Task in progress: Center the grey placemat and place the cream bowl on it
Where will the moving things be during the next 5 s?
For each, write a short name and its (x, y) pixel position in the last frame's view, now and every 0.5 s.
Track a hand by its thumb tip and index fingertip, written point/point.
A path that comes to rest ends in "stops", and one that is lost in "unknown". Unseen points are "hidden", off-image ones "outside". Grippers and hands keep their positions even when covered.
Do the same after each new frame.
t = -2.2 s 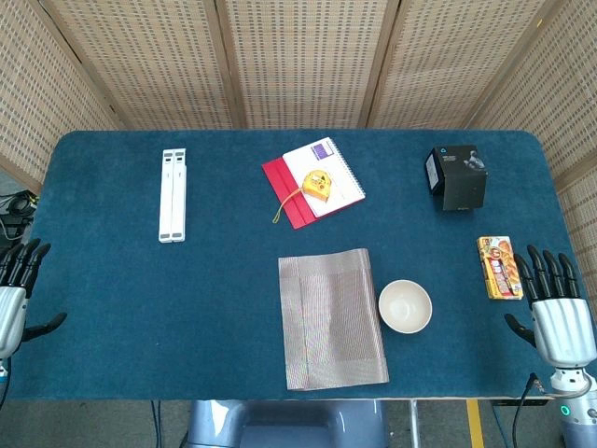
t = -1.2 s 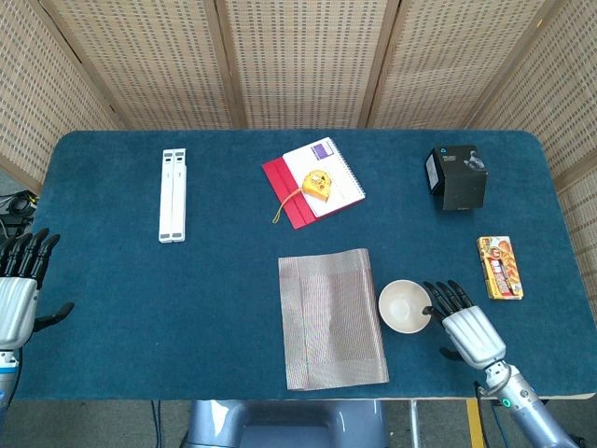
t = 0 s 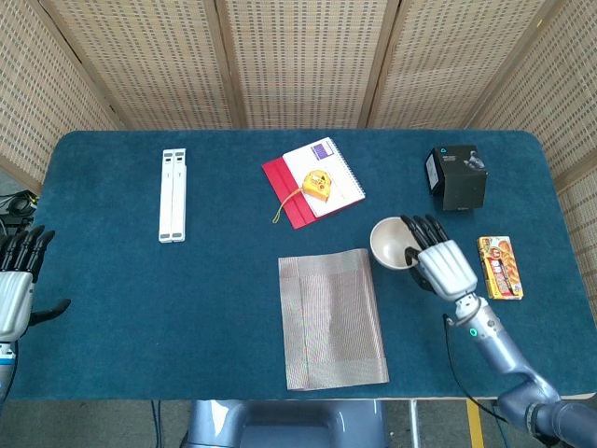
cream bowl: (396, 243) (411, 200) (409, 206) (416, 208) stops
grey placemat: (331, 320) (331, 320) (331, 320) (331, 320) (331, 320) (331, 320) (331, 320) (331, 320) (331, 320) (337, 320) (351, 318)
left robot hand: (69, 301)/(53, 231) (62, 294)/(43, 225) (65, 292)/(47, 224) stops
right robot hand: (410, 267)/(409, 260) (423, 220)/(421, 213) (409, 229)/(399, 214) (360, 277)/(333, 246) (296, 306)/(281, 298) (287, 319)/(264, 303) (283, 326)/(256, 309) (283, 327)/(255, 312) (281, 331)/(249, 317) (285, 332)/(250, 316) (300, 327)/(267, 306)

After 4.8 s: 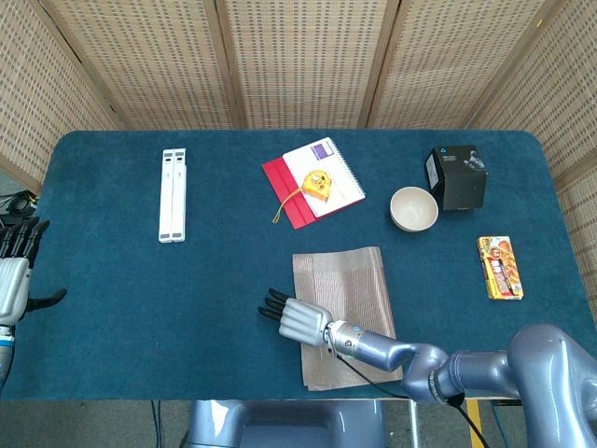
grey placemat: (345, 319) (359, 317) (360, 316) (368, 312) (388, 308) (403, 309) (398, 313) stops
left robot hand: (65, 290)/(49, 221) (66, 292)/(49, 223) (67, 293)/(50, 224) (69, 295)/(53, 226) (73, 299)/(59, 230) (76, 302)/(64, 233) (77, 302)/(66, 233) (118, 287)/(122, 222) (221, 293)/(265, 257) (274, 313)/(319, 297) (304, 323)/(346, 315)
right robot hand: (294, 329)/(258, 309) (310, 325)/(279, 302) (316, 318)/(285, 295) (355, 303)/(334, 284) (433, 294)/(425, 283) (485, 301)/(468, 278) (511, 319)/(479, 265) (501, 302)/(498, 239) (507, 294)/(521, 230) (511, 291)/(530, 228) (513, 293)/(532, 229)

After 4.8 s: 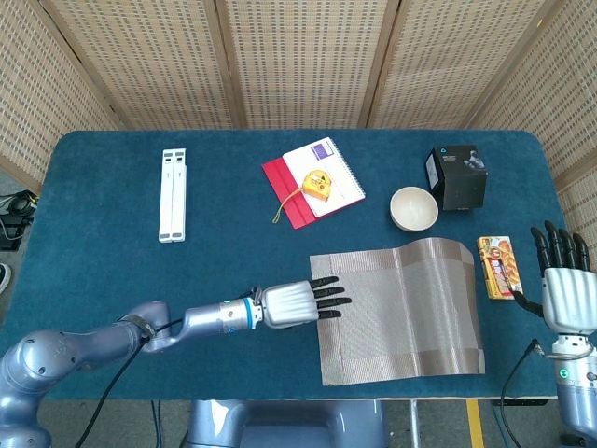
grey placemat: (396, 313) (396, 313) (396, 313) (399, 312) (402, 312) (405, 311) (406, 311) (388, 307) (365, 304) (331, 308) (317, 309)
left robot hand: (297, 323)/(340, 315) (315, 322)/(354, 317) (327, 322)/(363, 317) (332, 322)/(367, 318) (336, 322)/(367, 317) (340, 322)/(358, 317) (341, 321)/(359, 315) (314, 307)/(331, 300) (284, 299)/(300, 291) (246, 312)/(262, 304) (232, 313)/(248, 305)
right robot hand: (513, 292)/(533, 229) (512, 294)/(530, 230) (512, 295)/(529, 231) (512, 296)/(529, 231) (510, 299)/(526, 232) (508, 300)/(524, 233) (507, 300)/(522, 234) (505, 301)/(519, 235) (502, 302)/(515, 237) (497, 305)/(509, 239) (498, 306)/(509, 240)

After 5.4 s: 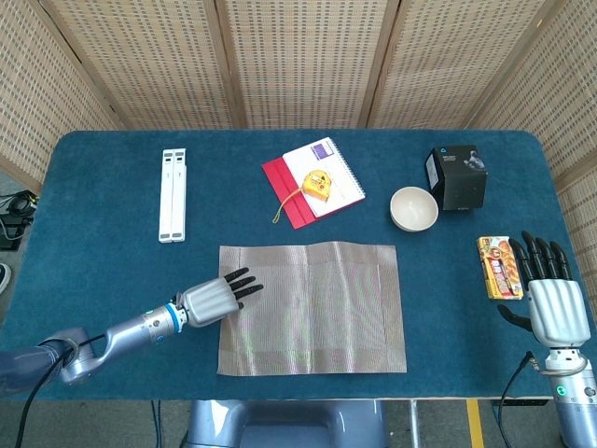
cream bowl: (414, 209) (414, 209) (414, 209) (414, 209) (411, 208) (406, 205) (385, 203) (316, 266) (310, 292) (310, 298) (310, 302)
left robot hand: (227, 313)/(243, 305) (203, 298)/(252, 266) (136, 272)/(149, 214) (96, 266)/(88, 199) (93, 263)/(83, 196) (94, 261)/(84, 195) (98, 263)/(88, 196) (97, 265)/(86, 197) (98, 265)/(88, 197) (99, 268)/(90, 200) (92, 280)/(81, 212)
right robot hand: (498, 306)/(509, 240) (497, 307)/(507, 241) (479, 289)/(480, 226) (446, 265)/(438, 211) (425, 245)/(417, 212) (414, 227)/(411, 219) (398, 227)/(396, 218) (340, 286)/(335, 278) (331, 309)/(327, 303) (348, 321)/(325, 291) (411, 315)/(384, 263)

